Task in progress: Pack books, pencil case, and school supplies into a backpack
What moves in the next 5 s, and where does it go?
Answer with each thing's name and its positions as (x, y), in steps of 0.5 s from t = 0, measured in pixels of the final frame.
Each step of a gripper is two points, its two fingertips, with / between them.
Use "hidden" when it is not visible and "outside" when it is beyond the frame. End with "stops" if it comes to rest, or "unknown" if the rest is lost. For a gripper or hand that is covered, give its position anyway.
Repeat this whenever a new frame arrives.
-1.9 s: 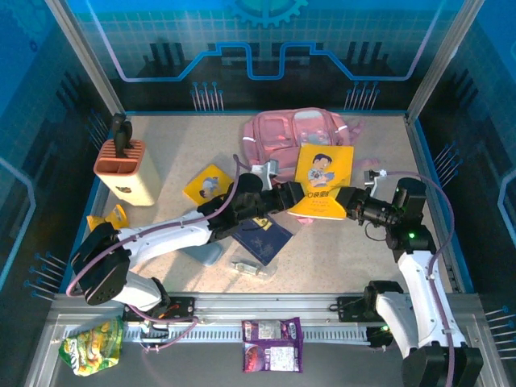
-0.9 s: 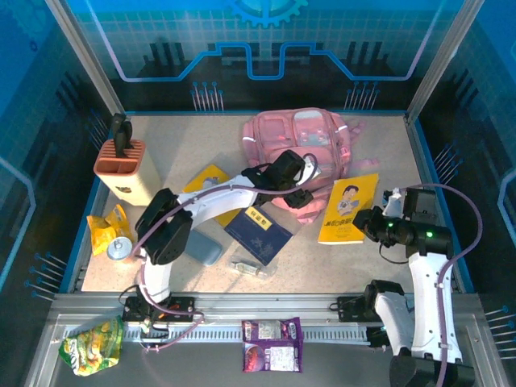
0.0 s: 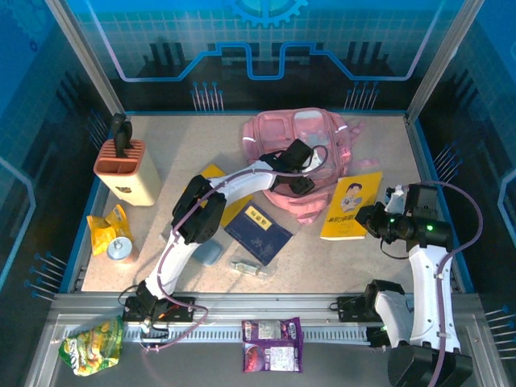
yellow book with cartoon boy portrait: (352, 206) (351, 205) (349, 202) (332, 202) (317, 179) (309, 166) (309, 164) (313, 161) (315, 156) hidden hidden
pink backpack: (298, 162) (299, 161) (301, 158) (304, 163) (306, 167) (308, 170) (308, 170) (308, 170) (308, 170) stops
robot's left gripper: (299, 167)/(308, 181) (303, 170)/(303, 171) (305, 141)/(305, 141) (307, 136)/(307, 136) (309, 136)/(310, 137) (310, 135)/(310, 135) (308, 134)/(309, 134) (309, 134)/(309, 135) (308, 135)/(308, 135) (306, 142)/(306, 142) (287, 159)/(301, 168)
robot's right gripper: (357, 214)/(359, 216) (357, 213)/(359, 215) (356, 209)/(358, 212) (340, 209)/(342, 211) (319, 186)/(320, 187) (312, 169)/(317, 174) (317, 179)/(329, 186) (306, 200)/(308, 201) (321, 181)/(324, 183) (326, 180)/(344, 187) (317, 181)/(339, 186)

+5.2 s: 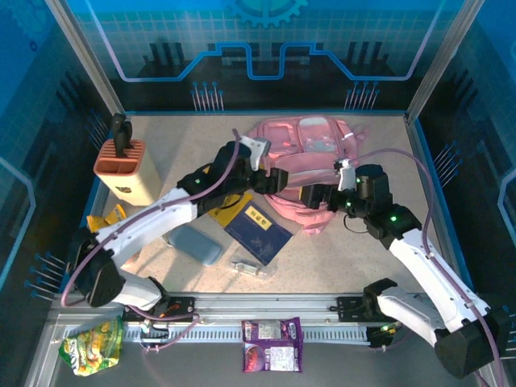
robot's left gripper: (261, 163)/(284, 170) (217, 198)/(244, 193) (187, 206)/(212, 194) (185, 208)/(204, 195) (190, 204)/(204, 191) (189, 202)/(199, 192) (184, 207)/(196, 197) (192, 207)/(204, 198) stops
robot's right gripper: (303, 186)/(325, 187) (272, 209)/(293, 206) (238, 200)/(254, 196) (224, 188)/(243, 185) (224, 193)/(243, 188) (221, 205)/(239, 200) (219, 198)/(237, 195) (217, 201)/(234, 198) (216, 200)/(233, 197) (212, 194)/(228, 193) (216, 193)/(226, 193)

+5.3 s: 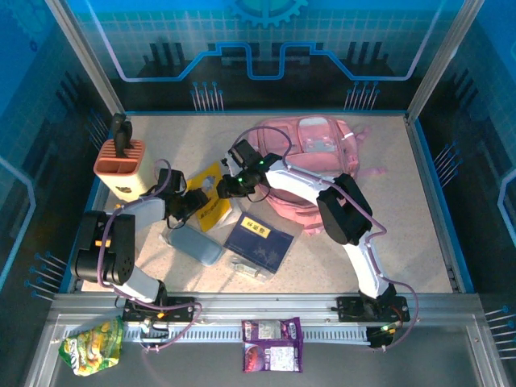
yellow book with bending cartoon figure: (210, 197) (211, 186) (219, 173) (227, 168) (233, 166) (242, 162) (256, 157) (280, 161) (305, 166) (328, 170) (345, 174)
robot's left gripper: (192, 207)/(203, 199) (186, 199)/(201, 189) (181, 188)/(195, 171) (209, 181)/(214, 168) (211, 171)/(212, 169) (232, 161)/(233, 160) (237, 160)/(238, 158) (242, 167)/(243, 165) (247, 172)/(255, 168) (266, 169)/(281, 175) (298, 171)/(310, 185)
robot's right gripper: (218, 193)/(224, 193) (217, 187)/(219, 187) (237, 161)/(238, 162) (245, 164)/(245, 164) (248, 162)/(250, 163) (258, 168)/(272, 177) (272, 166)/(278, 175) (279, 174)/(282, 178) (300, 177)/(301, 178) (343, 187)/(345, 189) (360, 191)/(362, 194)

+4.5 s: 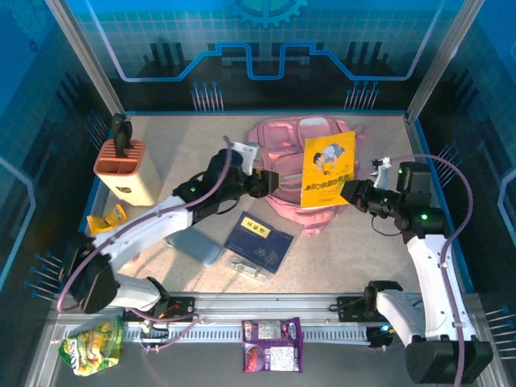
yellow book with bending cartoon figure: (327, 170) (344, 174) (360, 177) (360, 177) (358, 176) (354, 178) (345, 190) (327, 193) (307, 174) (304, 168) (300, 162)
pink backpack: (303, 170) (303, 170) (303, 170) (303, 170) (301, 170) (296, 169) (294, 169) stops
robot's left gripper: (260, 168)/(275, 172) (297, 171)/(309, 184) (310, 175)/(320, 190) (311, 180)/(314, 185) (307, 169)/(307, 169) (295, 138)/(295, 138) (291, 128)/(291, 128) stops
robot's right gripper: (339, 186)/(341, 187) (359, 191)/(361, 194) (368, 189)/(371, 192) (367, 188)/(370, 191) (366, 188)/(368, 191) (364, 191)/(366, 194) (360, 200)/(362, 203) (339, 206)/(342, 209) (314, 180)/(316, 183) (315, 169)/(326, 178) (307, 192)/(315, 196)

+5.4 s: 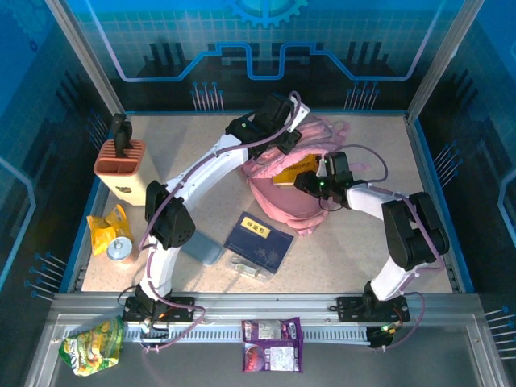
navy book with yellow label: (259, 242) (259, 242) (259, 242) (259, 242) (258, 242) (257, 241) (246, 232) (237, 225) (236, 223) (239, 219) (244, 213)
robot's left gripper: (290, 129)/(290, 129) (287, 145)/(288, 146) (258, 162)/(279, 169) (230, 212)/(254, 212) (219, 219)/(241, 216) (201, 211)/(221, 206) (200, 208)/(218, 202) (203, 205)/(220, 198) (206, 217)/(222, 207) (221, 199)/(235, 191) (214, 191)/(231, 183)
robot's right gripper: (296, 180)/(303, 183) (305, 194)/(327, 198) (304, 208)/(326, 207) (288, 241)/(307, 236) (272, 264)/(285, 259) (263, 266)/(277, 262) (260, 264)/(276, 261) (240, 234)/(255, 230) (240, 218)/(256, 215) (253, 205)/(269, 203) (251, 209)/(269, 206)

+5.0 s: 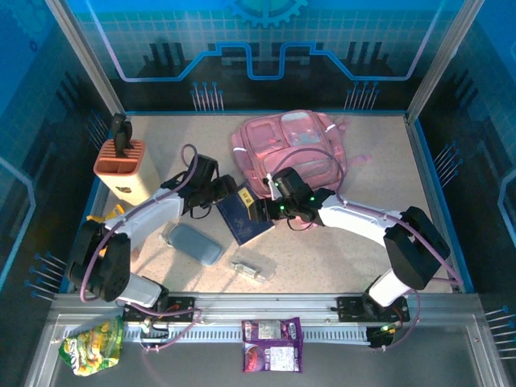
navy book with yellow label: (244, 213) (241, 213) (236, 213) (236, 213) (235, 213) (234, 214) (234, 214) (233, 212) (232, 211) (230, 207) (228, 201)
robot's left gripper: (213, 191)/(230, 183) (208, 210)/(224, 201) (213, 200)/(226, 191) (208, 199)/(222, 190) (211, 208)/(224, 200) (213, 211)/(225, 203) (213, 210)/(225, 203) (212, 209)/(224, 202) (212, 209)/(224, 202) (208, 209)/(222, 201) (188, 186)/(205, 173)
robot's right gripper: (251, 209)/(269, 206) (250, 219)/(268, 218) (238, 228)/(255, 226) (245, 216)/(261, 216) (239, 217)/(256, 216) (236, 219)/(255, 217) (234, 221)/(252, 218) (232, 213)/(247, 211) (235, 210)/(243, 209) (237, 208)/(238, 208) (246, 184)/(246, 184)

